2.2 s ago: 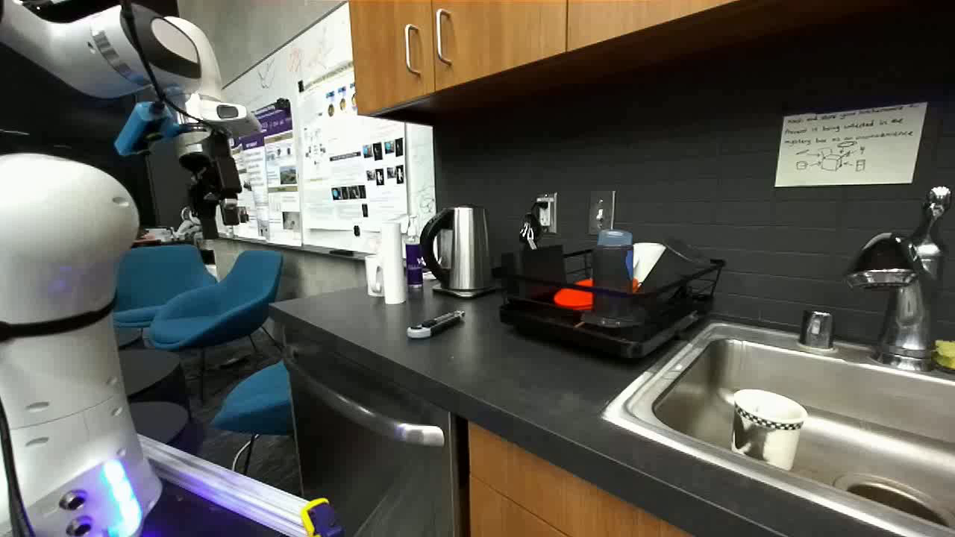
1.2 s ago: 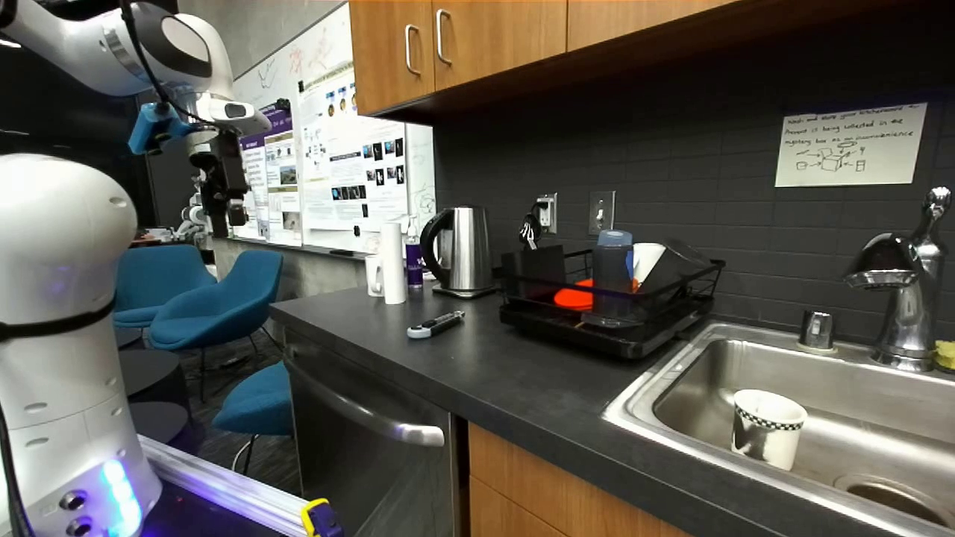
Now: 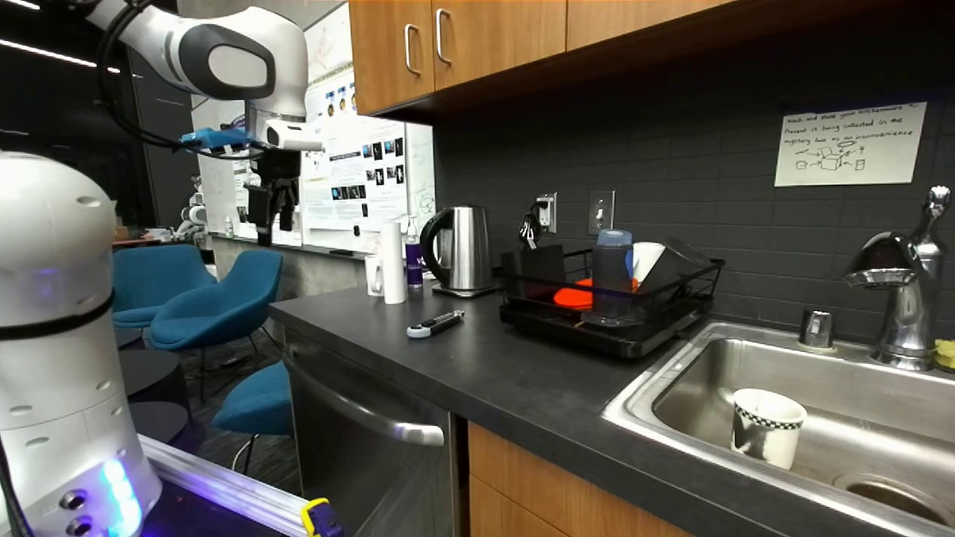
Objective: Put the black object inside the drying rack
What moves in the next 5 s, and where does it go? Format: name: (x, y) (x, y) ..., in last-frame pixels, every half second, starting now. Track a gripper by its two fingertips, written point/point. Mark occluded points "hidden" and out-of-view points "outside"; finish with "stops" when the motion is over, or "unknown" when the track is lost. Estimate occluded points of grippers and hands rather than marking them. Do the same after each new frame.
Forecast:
gripper: (267, 248)/(285, 234) (302, 246)/(318, 237) (329, 245)/(328, 249) (374, 245)/(353, 259) (397, 267)/(367, 280) (407, 296)/(373, 305) (424, 305)/(389, 310) (427, 313)/(392, 315) (437, 319)/(402, 320) (440, 329)/(408, 328) (432, 334)/(416, 333)

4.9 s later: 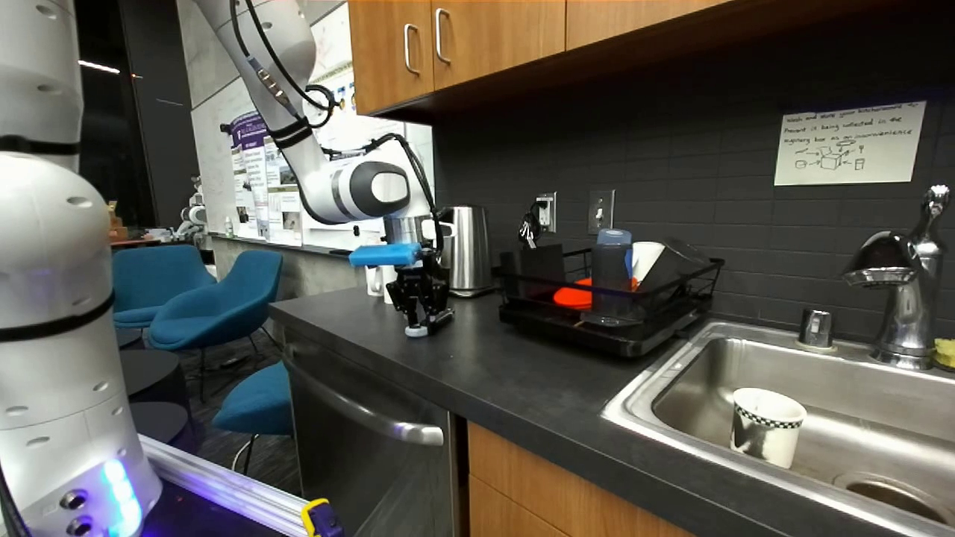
black and gray tongs: (430, 324) (420, 317) (394, 295) (367, 257) (363, 224) (377, 211) (392, 197) (402, 185) (407, 176) stops
gripper: (432, 334)/(416, 333) (425, 330)/(409, 329) (393, 307)/(379, 305) (357, 266)/(346, 263) (345, 235)/(340, 228) (353, 221)/(355, 212) (365, 205)/(372, 193) (373, 190)/(384, 177) (382, 179)/(395, 166) stops

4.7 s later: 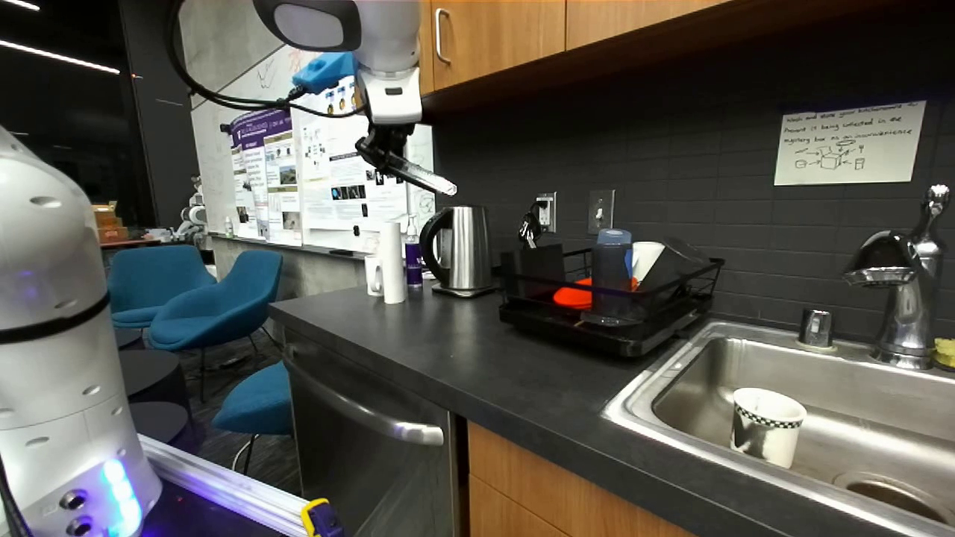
black and gray tongs: (410, 172) (410, 172) (407, 175) (424, 167) (452, 168) (469, 180) (479, 192) (487, 202) (496, 214) (502, 222) (503, 225)
gripper: (384, 174)/(397, 161) (384, 174)/(397, 161) (382, 177)/(395, 165) (394, 166)/(407, 155) (428, 167)/(443, 157) (449, 176)/(465, 169) (453, 185)/(470, 179) (463, 195)/(479, 189) (476, 205)/(491, 199) (477, 214)/(493, 209) (477, 216)/(493, 211)

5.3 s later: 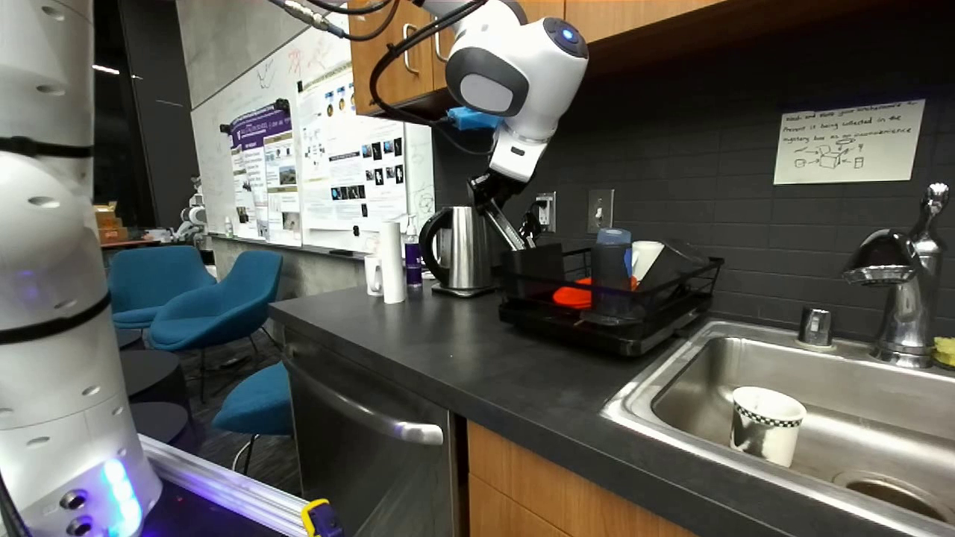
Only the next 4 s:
black and gray tongs: (504, 227) (513, 260) stops
gripper: (478, 214)/(495, 209) (486, 208)/(501, 203) (472, 199)/(501, 190) (455, 195)/(488, 182) (429, 212)/(459, 197) (397, 224)/(421, 209) (376, 225)/(390, 214) (365, 210)/(365, 207) unknown

